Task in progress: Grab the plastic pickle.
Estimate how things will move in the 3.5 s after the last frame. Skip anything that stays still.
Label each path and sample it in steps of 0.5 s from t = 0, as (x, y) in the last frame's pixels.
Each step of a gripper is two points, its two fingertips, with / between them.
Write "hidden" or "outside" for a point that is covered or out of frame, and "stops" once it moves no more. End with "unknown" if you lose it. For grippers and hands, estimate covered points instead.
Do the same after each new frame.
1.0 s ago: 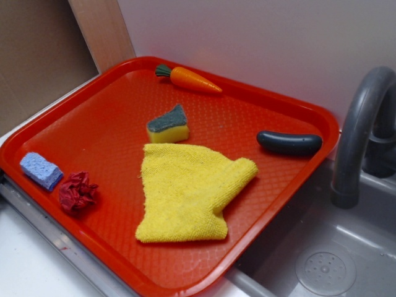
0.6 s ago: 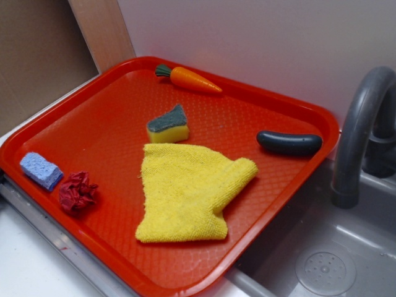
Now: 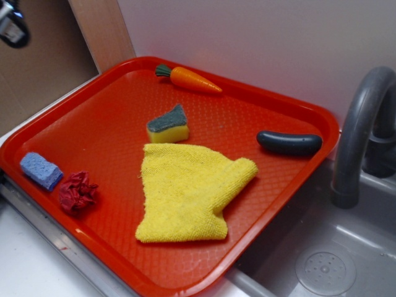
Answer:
dark green plastic pickle: (290, 144) (290, 144) (290, 144) (290, 144) (288, 143) (286, 141) (206, 102) (108, 45)
black robot gripper: (20, 42)/(14, 21) (128, 81)/(129, 56) (209, 122)/(211, 89) (265, 161)/(268, 123) (282, 168)/(283, 131) (287, 166)/(285, 135) (219, 116)/(201, 97) (129, 45)/(103, 43)

